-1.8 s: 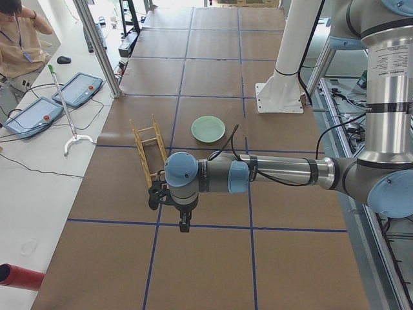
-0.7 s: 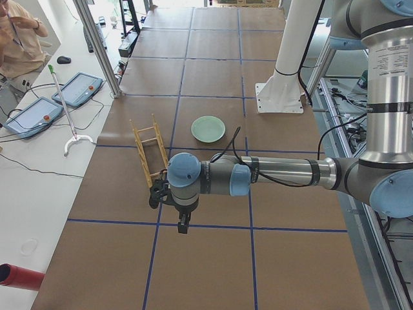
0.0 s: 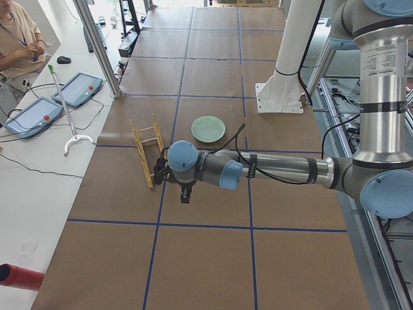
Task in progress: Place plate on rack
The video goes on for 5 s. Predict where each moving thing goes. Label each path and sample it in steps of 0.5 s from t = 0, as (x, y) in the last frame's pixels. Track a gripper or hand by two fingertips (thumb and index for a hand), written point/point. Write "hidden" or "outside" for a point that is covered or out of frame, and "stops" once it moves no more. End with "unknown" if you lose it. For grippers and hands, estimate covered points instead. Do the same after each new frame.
light green plate: (208, 129) (208, 129) (208, 129) (208, 129) (208, 130) (209, 130) (204, 127) (184, 114) (164, 102) (151, 100) (143, 106)
robot gripper: (185, 203)/(187, 198) (190, 174)/(191, 169) (195, 145)/(195, 141) (199, 124)/(199, 121) (202, 123)/(201, 120) (204, 122)/(204, 119) (201, 117)/(201, 115) (184, 103)/(184, 101) (167, 90)/(166, 87) (157, 87)/(156, 85) (152, 94)/(151, 92)
human hand on the left: (35, 48)/(38, 52) (24, 36)/(28, 37) (14, 23)/(17, 22) (7, 14)/(10, 10) (10, 14)/(11, 11) (13, 14)/(13, 11) (18, 17)/(16, 15) (25, 29)/(27, 29) (33, 41)/(37, 43) (36, 45)/(41, 48) (35, 44)/(40, 47)

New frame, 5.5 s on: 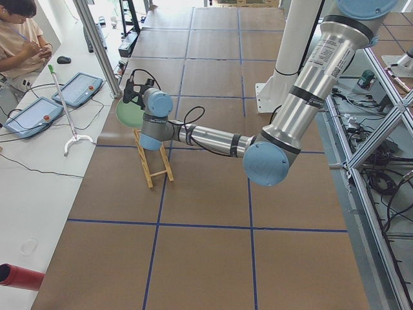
light green plate: (136, 111) (134, 111) (133, 111) (135, 113) (137, 116) (139, 118) (141, 120) stops
robot gripper: (147, 101)/(146, 99) (145, 100)/(145, 98) (144, 100)/(143, 98) (145, 102)/(145, 100) (146, 105)/(146, 103) (147, 107)/(147, 105) (148, 109)/(147, 107) (148, 110)/(148, 108) (141, 116)/(140, 112) (130, 152)/(130, 147) (117, 193)/(119, 188)
human hand on the left: (34, 43)/(39, 46) (23, 28)/(27, 27) (14, 16)/(15, 10) (12, 16)/(13, 10) (10, 17)/(12, 11) (9, 17)/(10, 12) (7, 17)/(9, 11) (6, 17)/(8, 11) (6, 15)/(9, 10) (11, 22)/(15, 20) (16, 31)/(22, 32)
human hand on the right: (41, 49)/(39, 55) (39, 50)/(36, 55) (36, 52)/(33, 55) (36, 51)/(32, 55) (36, 51)/(32, 55) (35, 50)/(31, 55) (35, 50)/(31, 55) (34, 50)/(30, 54) (34, 50)/(30, 54) (25, 38)/(21, 39) (15, 23)/(11, 21)

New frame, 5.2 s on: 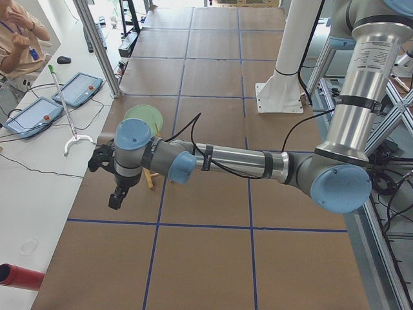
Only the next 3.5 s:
robot gripper: (113, 209)/(116, 203) (152, 227)/(154, 221) (186, 242)/(188, 236) (176, 230)/(178, 225) (172, 228)/(173, 222) (170, 228)/(172, 222) (172, 228)/(174, 222) (174, 227)/(175, 222)
human hand on the right: (11, 17)/(8, 14) (7, 14)/(4, 11) (4, 12)/(1, 8) (3, 12)/(1, 8) (4, 12)/(1, 8) stops

